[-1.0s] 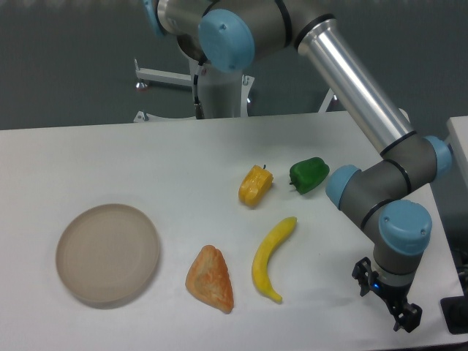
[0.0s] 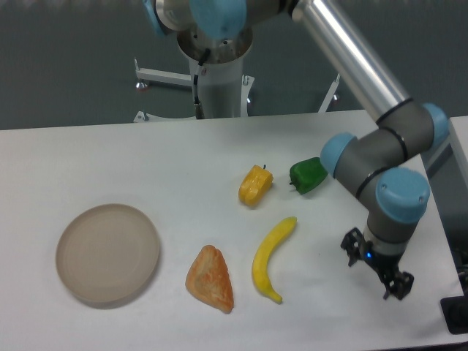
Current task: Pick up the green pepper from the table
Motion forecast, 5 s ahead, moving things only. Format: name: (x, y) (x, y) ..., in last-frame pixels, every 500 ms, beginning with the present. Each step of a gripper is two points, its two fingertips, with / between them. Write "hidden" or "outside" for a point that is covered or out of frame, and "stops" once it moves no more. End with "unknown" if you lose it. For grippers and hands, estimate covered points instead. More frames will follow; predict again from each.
green bell pepper: (309, 175) (309, 175) (309, 175) (309, 175) (309, 175) (309, 175) (312, 177) (315, 179) (317, 186) (318, 195) (318, 202)
gripper: (386, 296)/(354, 266) (371, 234)/(339, 206) (341, 183)/(315, 155) (332, 172)/(307, 146) (331, 174)/(307, 148) (327, 177)/(303, 151) (318, 178)/(303, 161) (321, 178)/(312, 168) (331, 186)/(321, 176) (332, 199)/(320, 188) (332, 205)/(320, 194)

